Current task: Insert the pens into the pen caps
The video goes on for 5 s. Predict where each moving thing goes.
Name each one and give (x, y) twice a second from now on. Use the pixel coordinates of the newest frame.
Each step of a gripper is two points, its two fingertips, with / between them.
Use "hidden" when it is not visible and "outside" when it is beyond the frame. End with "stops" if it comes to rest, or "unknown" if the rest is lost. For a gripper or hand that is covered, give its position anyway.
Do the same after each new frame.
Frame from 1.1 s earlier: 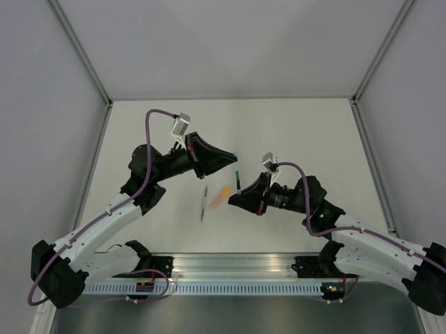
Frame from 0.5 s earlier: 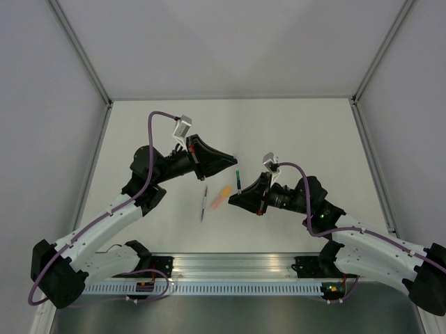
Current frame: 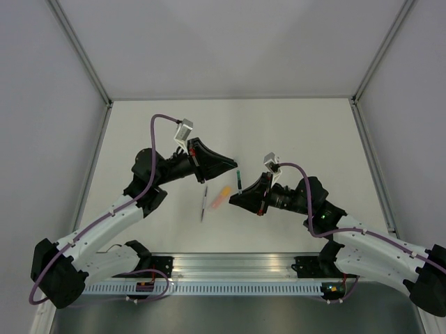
green pen: (239, 183) (240, 184) (242, 184) (242, 184) (240, 185) (238, 186) (232, 183) (230, 181) (229, 176) (236, 169) (240, 189)
clear pen cap: (236, 162) (238, 167) (240, 170) (240, 172) (238, 173) (236, 173) (229, 171) (226, 169) (225, 164) (233, 154) (238, 176)
robot's left gripper: (237, 163)/(237, 163) (239, 167)/(239, 167) (240, 171)/(240, 172) (238, 170)/(240, 182) (236, 157)/(240, 169) (241, 168)/(241, 168) (233, 166)/(233, 166) (230, 165)/(230, 165) (228, 161)/(228, 161) (219, 121)/(228, 139) (207, 165)/(227, 172)
robot's right gripper: (230, 198)/(230, 198) (231, 199)/(231, 199) (234, 201)/(234, 201) (233, 199)/(233, 199) (231, 200)/(231, 200) (231, 201)/(231, 201) (227, 197)/(227, 197) (226, 195)/(226, 195) (224, 191)/(224, 191) (228, 186)/(228, 185) (238, 205)/(238, 205)

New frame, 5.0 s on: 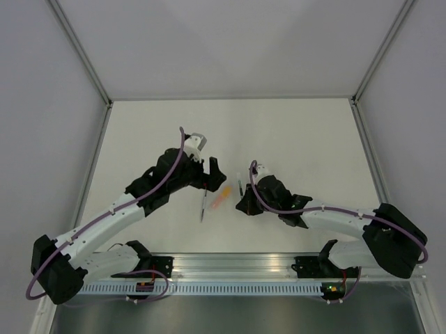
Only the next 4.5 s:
green pen: (240, 190) (241, 196) (233, 202) (233, 202) (231, 198) (227, 195) (224, 195) (229, 196) stops
clear pen cap: (238, 177) (239, 184) (229, 188) (229, 188) (229, 184) (225, 181) (222, 181) (226, 182) stops
robot's left gripper: (205, 169)/(225, 176) (189, 174)/(210, 179) (190, 175)/(211, 179) (191, 175)/(212, 179) (184, 170)/(206, 173) (181, 169)/(203, 172) (181, 169)/(203, 172) (181, 169)/(203, 172) (186, 171)/(207, 175) (189, 170)/(210, 176)
robot's right gripper: (238, 206)/(238, 206) (237, 210)/(238, 210) (233, 206)/(236, 206) (234, 206)/(238, 206) (231, 194)/(233, 194) (225, 191)/(228, 190) (227, 191)/(228, 191) (225, 190)/(239, 188) (232, 170)/(253, 167) (243, 168)/(265, 166)

